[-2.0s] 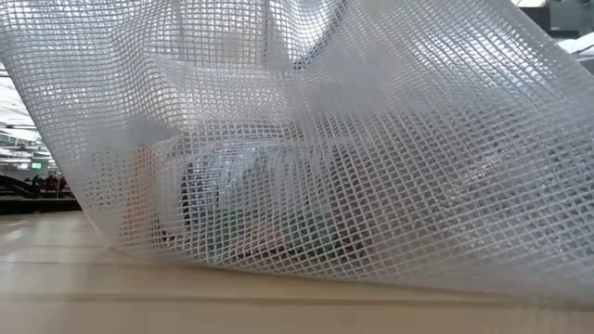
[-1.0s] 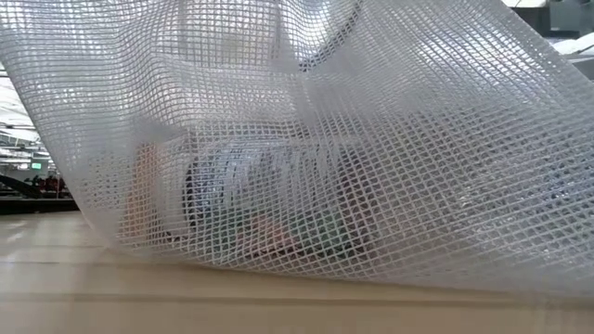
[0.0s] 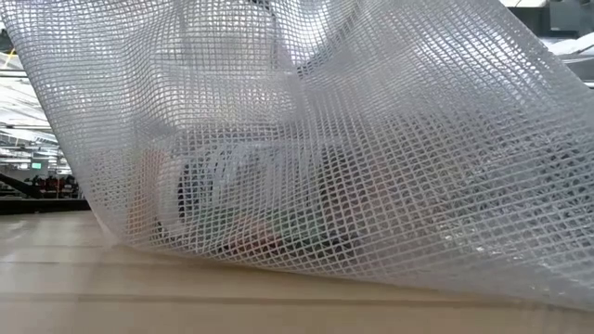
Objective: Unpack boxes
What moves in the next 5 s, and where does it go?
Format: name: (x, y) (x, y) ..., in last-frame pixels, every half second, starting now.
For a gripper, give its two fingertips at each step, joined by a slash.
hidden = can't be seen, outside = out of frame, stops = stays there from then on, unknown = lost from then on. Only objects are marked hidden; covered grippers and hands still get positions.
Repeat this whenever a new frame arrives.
translucent mesh zipper pouch: (314, 125) (317, 125) (294, 130) (270, 135) (246, 139) (123, 132) (149, 121) (175, 123) (284, 137) (309, 135) (322, 135)
green printed can: (252, 197) (253, 197) (245, 198) (236, 199) (227, 199) (105, 197) (98, 197) (103, 194) (114, 179) (201, 197) (208, 197)
red snack packet: (145, 195) (147, 195) (196, 186) (246, 178) (295, 169) (231, 193) (247, 202) (251, 201) (262, 192) (303, 191) (311, 194)
right gripper: outside outside outside outside outside outside outside outside (200, 39)/(206, 42) (218, 60)/(224, 64) (242, 81)/(248, 84)

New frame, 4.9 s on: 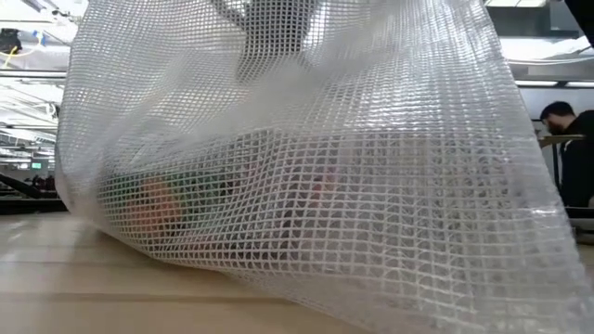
translucent mesh zipper pouch: (320, 135) (329, 139) (266, 149) (241, 150) (238, 152) (211, 153) (215, 142) (207, 132) (212, 130) (186, 137) (153, 145)
green printed can: (206, 197) (215, 199) (201, 203) (191, 201) (187, 199) (177, 199) (170, 199) (156, 196) (155, 195) (152, 194) (146, 193)
red snack packet: (311, 193) (311, 197) (314, 203) (312, 208) (315, 209) (316, 209) (312, 214) (311, 210) (311, 212) (301, 211) (288, 207)
right gripper: (238, 78)/(244, 81) (259, 94)/(265, 96) (289, 52)/(298, 49) (283, 28)/(294, 25) (267, 19)/(278, 19) (302, 29)/(311, 32) (303, 18)/(330, 48) outside outside outside (227, 74)/(257, 116)

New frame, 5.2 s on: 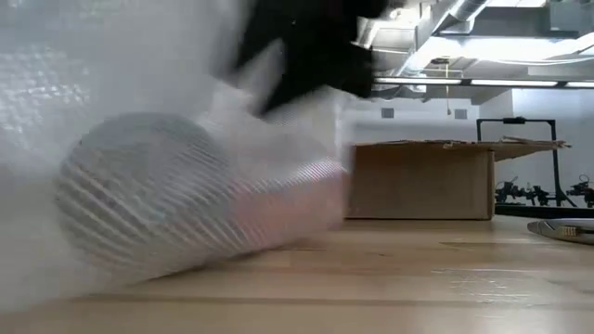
translucent mesh zipper pouch: (139, 148) (128, 143) (116, 139) (107, 135) (108, 135) (110, 135) (103, 127) (96, 120) (101, 119) (106, 119) (98, 114)
green printed can: (144, 193) (97, 194) (51, 196) (14, 197) (15, 197) (17, 197) (10, 197) hidden hidden hidden hidden
red snack packet: (283, 206) (237, 206) (190, 206) (154, 206) (156, 209) (158, 211) (146, 206) (124, 206) (122, 212) (125, 217) (117, 213)
right gripper: (227, 74)/(257, 116) (183, 58)/(200, 77) (138, 41)/(144, 37) (102, 28)/(99, 7) (101, 28)/(99, 12) (100, 28)/(100, 17) (121, 32)/(119, 19) outside outside outside outside

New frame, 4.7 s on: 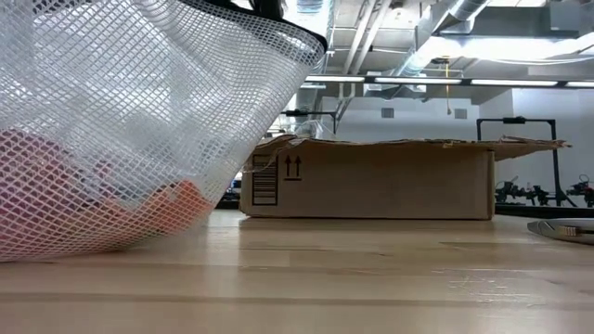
translucent mesh zipper pouch: (107, 119) (93, 111) (93, 104) (104, 107) (116, 109) (125, 109) (125, 109) (125, 109) (118, 105) (94, 100) (82, 100)
red snack packet: (125, 218) (111, 210) (93, 206) (109, 211) (125, 215) (130, 221) (130, 221) (130, 223) (126, 217) (119, 176) (98, 148)

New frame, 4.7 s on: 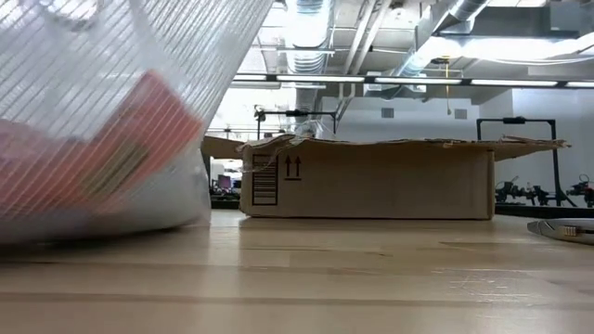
translucent mesh zipper pouch: (84, 97) (81, 102) (79, 107) (76, 107) (79, 107) (84, 109) (83, 108) (80, 103) (105, 106) (133, 117) (149, 121)
green printed can: hidden hidden (116, 195) (116, 195) (119, 197) (123, 202) (122, 198) (117, 188) (81, 182) (128, 189) (133, 195)
red snack packet: (116, 156) (86, 143) (56, 130) (54, 130) (60, 135) (63, 149) (56, 142) (44, 118) (161, 134) (213, 170) (215, 187)

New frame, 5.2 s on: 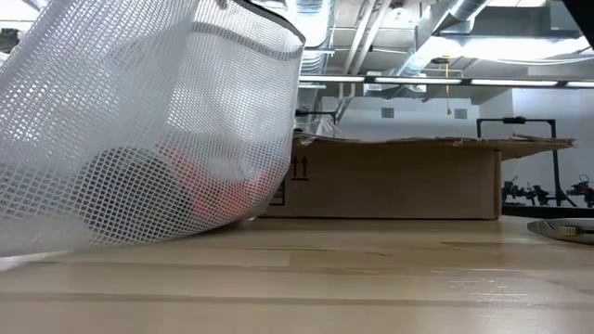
translucent mesh zipper pouch: (153, 121) (161, 123) (165, 126) (153, 129) (111, 121) (107, 97) (116, 116) (125, 135) stops
green printed can: (134, 195) (135, 195) (140, 193) (159, 181) (148, 153) (111, 147) (112, 169) (113, 192) stops
red snack packet: (215, 187) (217, 191) (223, 189) (240, 168) (221, 135) (206, 111) (198, 158) (190, 204) stops
right gripper: outside outside outside outside (219, 9)/(217, 2) (215, 15)/(213, 5) (200, 19)/(199, 7) (186, 22)/(184, 9) stops

